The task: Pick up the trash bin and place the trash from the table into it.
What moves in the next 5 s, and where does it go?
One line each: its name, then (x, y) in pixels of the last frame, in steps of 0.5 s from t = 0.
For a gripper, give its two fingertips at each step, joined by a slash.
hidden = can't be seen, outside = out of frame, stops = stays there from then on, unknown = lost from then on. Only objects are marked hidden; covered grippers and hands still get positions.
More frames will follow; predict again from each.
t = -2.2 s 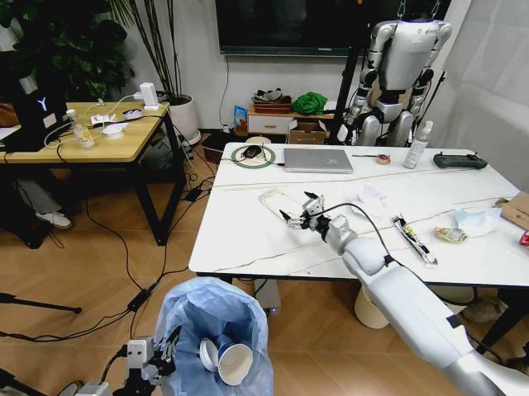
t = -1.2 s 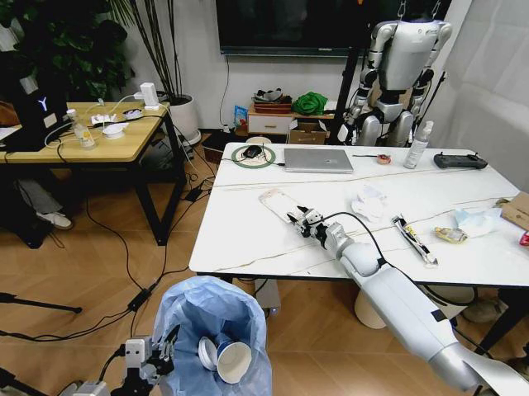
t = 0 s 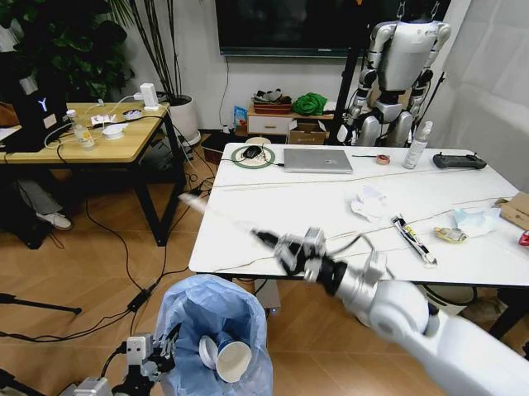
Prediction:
trash bin with blue liner: (213, 340) (210, 336) (211, 338) (213, 339) (216, 341) (222, 342) (223, 342) (225, 341) (228, 340) stops
clear flat plastic package: (222, 215) (193, 294) (192, 322) (204, 335) (219, 339) (225, 341) (226, 339) (228, 339) (231, 338) (231, 331) (232, 335)
robot's left gripper: (179, 326)/(179, 326) (173, 321)/(173, 321) (175, 322)/(175, 322) (177, 325)/(177, 325) (182, 328)/(183, 328) (189, 327)/(189, 327) (188, 325)/(188, 325) (191, 326)/(191, 326) (196, 323)/(196, 323) (195, 316)/(195, 316) (197, 324)/(197, 324)
robot's right gripper: (256, 235)/(256, 235) (233, 311)/(233, 311) (234, 324)/(234, 324) (238, 312)/(230, 331) (270, 251)/(249, 279) (351, 203)/(324, 211) (384, 209)/(356, 211) (422, 223)/(394, 222) (465, 235)/(432, 233) (484, 256)/(445, 254) (469, 275)/(433, 270)

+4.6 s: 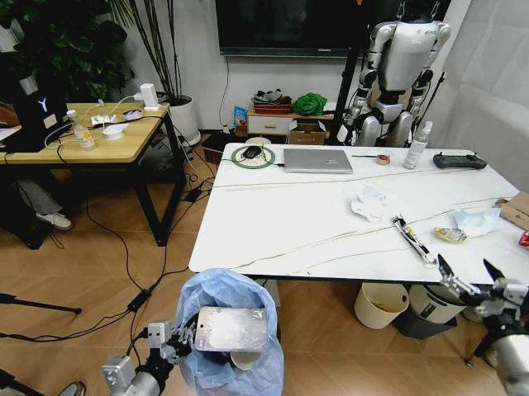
trash bin with blue liner: (229, 333) (231, 339) (231, 340) (231, 341) (232, 341) (232, 346) (228, 349) (221, 348) (216, 346) stops
clear flat plastic package: (231, 329) (232, 337) (233, 337) (234, 337) (235, 338) (235, 345) (231, 349) (224, 347) (220, 345) stops
long black snack wrapper: (415, 240) (415, 240) (393, 241) (371, 243) (346, 242) (344, 242) (345, 243) (345, 243) (345, 243) (343, 241) (341, 238)
crumpled white paper: (369, 204) (369, 204) (350, 205) (331, 205) (309, 205) stops
brown cardboard piece: (527, 216) (527, 216) (515, 220) (503, 224) (481, 222) stops
robot's left gripper: (196, 316)/(196, 316) (196, 325)/(196, 325) (196, 325)/(197, 325) (198, 325)/(198, 325) (199, 325)/(199, 325) (199, 332)/(199, 332) (196, 336)/(196, 336) (187, 330)/(187, 330) (181, 331)/(181, 331) (182, 329)/(182, 329) (184, 328)/(184, 328)
robot's right gripper: (481, 265)/(442, 262) (469, 275)/(433, 270) (469, 274)/(435, 269) (469, 274)/(434, 269) (466, 273)/(431, 269) (428, 231)/(397, 234) (400, 216)/(372, 220) (373, 238)/(348, 242) (361, 249)/(339, 253) (353, 254)/(345, 255) (349, 250)/(349, 250)

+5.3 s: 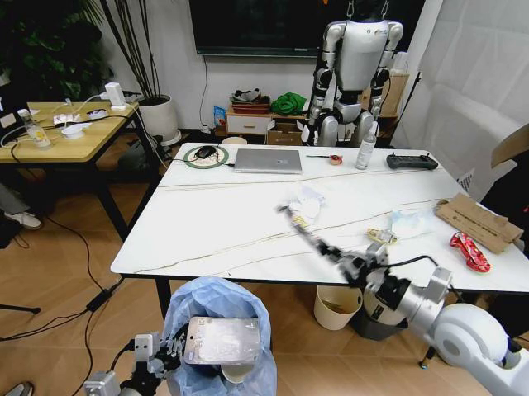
clear flat plastic package: (222, 341) (225, 341) (227, 345) (220, 351) (217, 351) (221, 352) (223, 352) (223, 351) stops
long black snack wrapper: (311, 235) (253, 286) (226, 308) (212, 309) (207, 316) (213, 348) (215, 349) (215, 347) stops
robot's left gripper: (185, 327)/(185, 327) (188, 326)/(188, 326) (189, 332)/(189, 332) (183, 336)/(183, 336) (181, 336)/(181, 336) (183, 337)/(183, 337) (184, 337)/(185, 337) (184, 335)/(184, 335) stops
robot's right gripper: (325, 247)/(325, 247) (261, 313)/(261, 313) (249, 327)/(249, 327) (237, 327)/(237, 327) (235, 328)/(232, 335) (251, 285)/(238, 308) (318, 206)/(292, 213) (306, 195)/(283, 207) (307, 200)/(287, 216) (318, 202)/(297, 218) (316, 204)/(301, 216)

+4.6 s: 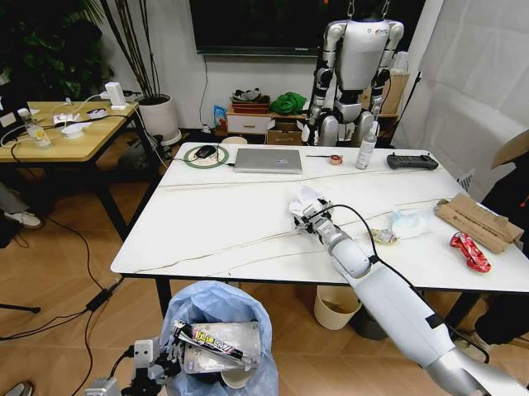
crumpled white paper: (307, 204) (308, 200) (308, 198) (282, 216) (218, 263) (206, 298) (215, 317) (227, 335) (232, 337) (235, 335) (240, 335)
robot's right gripper: (317, 202)/(297, 218) (315, 205)/(302, 215) (308, 213)/(306, 214) (304, 209)/(304, 209) (243, 264)/(243, 264) (228, 319)/(227, 319) (232, 311)/(226, 329) (297, 217)/(274, 233) (365, 218)/(337, 224) (391, 234)/(363, 237) (438, 249)/(406, 249)

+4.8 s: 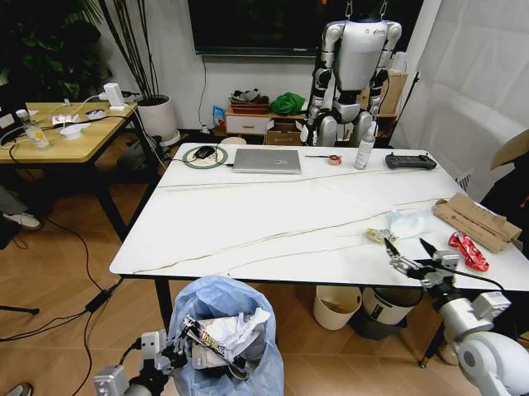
trash bin with blue liner: (226, 341) (230, 342) (234, 343) (239, 344) (241, 349) (242, 349) (235, 347) (230, 344) stops
clear flat plastic package: (229, 342) (233, 343) (238, 344) (242, 346) (245, 353) (246, 353) (238, 351) (233, 347) stops
long black snack wrapper: (214, 346) (218, 347) (222, 348) (226, 349) (228, 354) (229, 354) (221, 352) (217, 349) stops
crumpled white paper: (237, 333) (244, 338) (250, 343) (256, 347) (260, 355) (260, 355) (253, 352) (248, 350) stops
brown cardboard piece: (477, 222) (467, 222) (458, 222) (448, 223) (422, 223) (393, 221) stops
robot's left gripper: (191, 327)/(191, 327) (197, 323)/(198, 323) (199, 322)/(199, 322) (205, 329)/(205, 329) (207, 335)/(208, 335) (207, 334)/(208, 334) (199, 333)/(199, 333) (195, 331)/(195, 331) stops
robot's right gripper: (422, 241)/(391, 241) (451, 274)/(416, 271) (452, 279)/(419, 273) (451, 278)/(418, 272) (451, 277)/(418, 272) (440, 267)/(408, 264) (407, 228)/(376, 231) (426, 219)/(396, 219) (445, 228)/(418, 226) (447, 231)/(422, 227) (439, 229)/(415, 227)

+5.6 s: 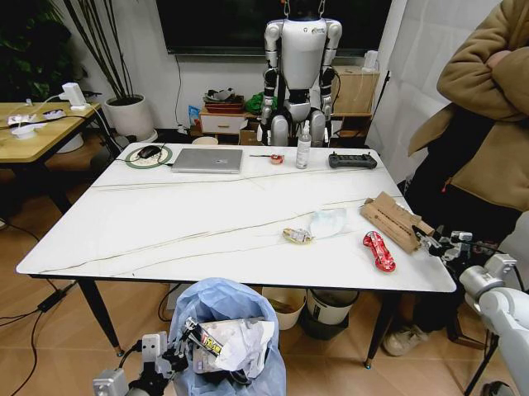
brown cardboard piece: (397, 221) (397, 219) (395, 194) (317, 181) (261, 261) (237, 291) (213, 297) (208, 309) (207, 323) (207, 327) (211, 329)
robot's right gripper: (428, 229)/(418, 228) (420, 231)/(420, 231) (419, 212)/(418, 212) (347, 196)/(347, 196) (290, 279)/(290, 279) (273, 304)/(273, 304) (250, 306)/(250, 306) (241, 311)/(241, 311) (249, 312)/(240, 324) (274, 272)/(254, 295) (356, 228)/(328, 237)

